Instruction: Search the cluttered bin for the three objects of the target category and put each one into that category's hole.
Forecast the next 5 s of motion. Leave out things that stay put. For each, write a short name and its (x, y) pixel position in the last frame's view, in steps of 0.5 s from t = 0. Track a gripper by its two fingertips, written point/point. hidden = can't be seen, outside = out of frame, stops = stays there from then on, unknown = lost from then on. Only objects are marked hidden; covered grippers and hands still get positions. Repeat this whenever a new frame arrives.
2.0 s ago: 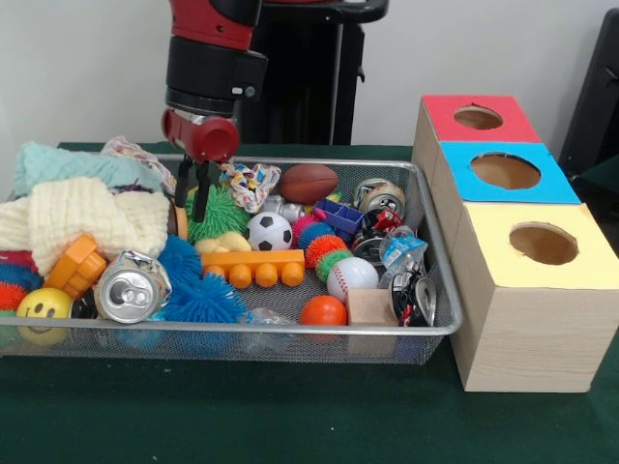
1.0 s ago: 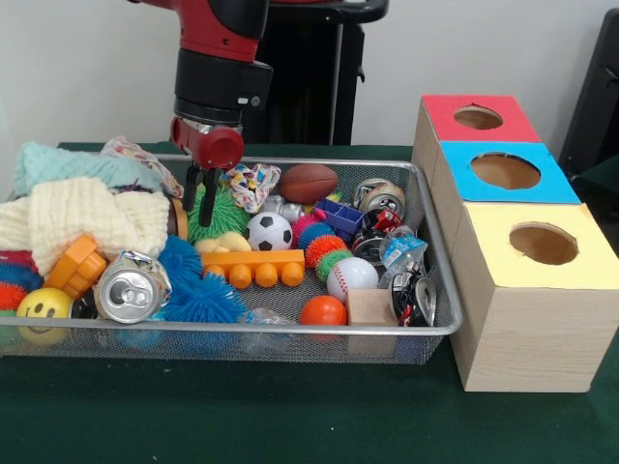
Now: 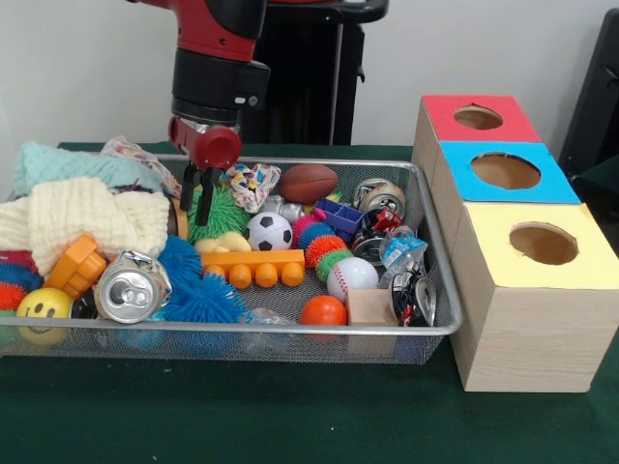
gripper: (195, 219)/(181, 207) (193, 218)/(180, 207) (194, 218)/(181, 206) (193, 218)/(180, 206) (193, 219)/(180, 207) (193, 219)/(180, 207) (190, 219)/(177, 207) (184, 221)/(173, 210) (189, 231)/(177, 219) (196, 234)/(185, 222) (213, 233)/(200, 221)

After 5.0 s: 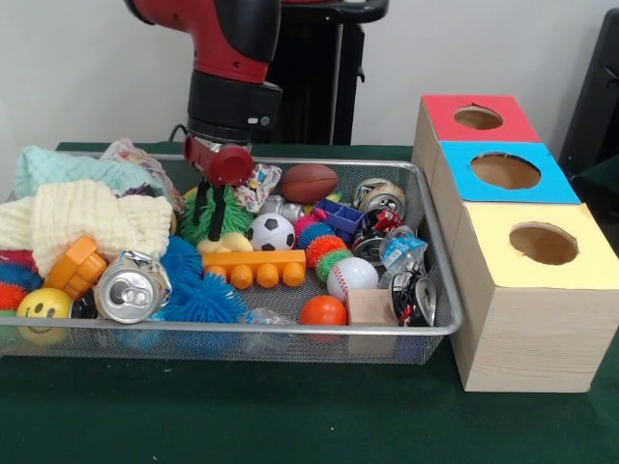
yellow plush duck: (225, 247) (225, 247) (225, 247) (225, 247) (225, 247) (223, 251) (223, 257) (226, 262) stops
long orange toy brick: (255, 268) (255, 268) (255, 268) (255, 268) (255, 268) (253, 274) (249, 284) stops
green spiky ball: (216, 215) (216, 215) (214, 214) (213, 214) (213, 216) (212, 220) (210, 225) stops
gripper: (209, 234)/(196, 222) (231, 229)/(217, 217) (227, 226)/(214, 214) (219, 227)/(207, 215) (220, 236)/(208, 224) (216, 246)/(204, 233) (208, 260)/(196, 247) (203, 271)/(192, 258) stops

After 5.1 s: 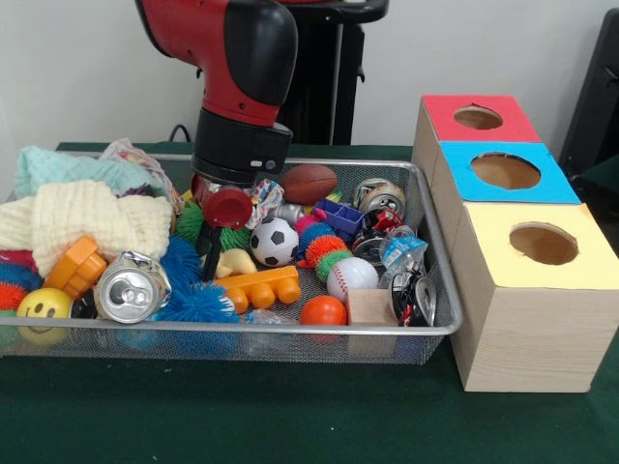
yellow plush duck: (230, 264) (230, 264) (238, 267) (254, 272) (263, 272) (272, 267) (283, 261) (284, 259) (277, 269) stops
long orange toy brick: (250, 289) (250, 289) (258, 292) (275, 295) (283, 293) (288, 291) stops
gripper: (203, 274)/(195, 259) (203, 274)/(196, 260) (214, 278)/(206, 263) (233, 283)/(227, 268) (236, 282)/(229, 267) (256, 276)/(247, 261) (264, 266)/(254, 251) (261, 263)/(251, 248) (257, 260)/(247, 246) (277, 253)/(266, 239) (294, 256)/(283, 241)

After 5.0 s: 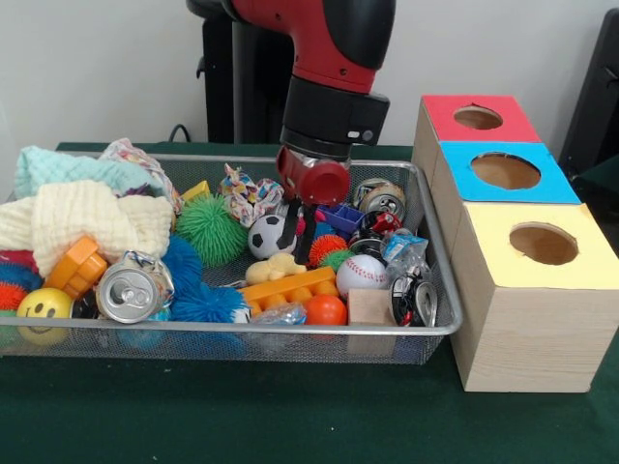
yellow plush duck: (277, 270) (277, 270) (277, 270) (277, 270) (277, 270) (278, 271) (278, 273) (278, 275) (276, 283) stops
long orange toy brick: (288, 289) (288, 289) (288, 289) (288, 289) (288, 289) (288, 290) (289, 293) (287, 296) (286, 302) stops
gripper: (294, 256)/(283, 241) (274, 262)/(265, 246) (251, 266)/(244, 250) (252, 266)/(245, 251) (268, 268)/(260, 252) (280, 274)/(271, 258) (278, 277)/(270, 261) (276, 281)/(267, 265) (272, 292)/(264, 276) (268, 289)/(268, 289) (271, 284)/(271, 284)

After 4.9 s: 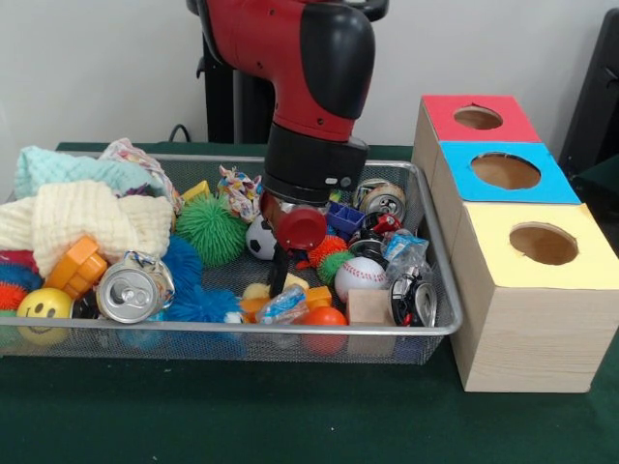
yellow plush duck: (276, 292) (291, 253) (297, 220) (321, 190) (379, 155) (429, 124) (449, 109) (455, 110) (462, 114) (467, 120) (473, 123)
gripper: (269, 287)/(269, 287) (285, 241)/(285, 241) (292, 201)/(292, 201) (304, 181)/(304, 181) (382, 140)/(382, 140) (437, 106)/(437, 106) (444, 94)/(444, 94) (445, 104)/(445, 104) (460, 111)/(460, 111) (465, 124)/(465, 124) (475, 142)/(462, 134)

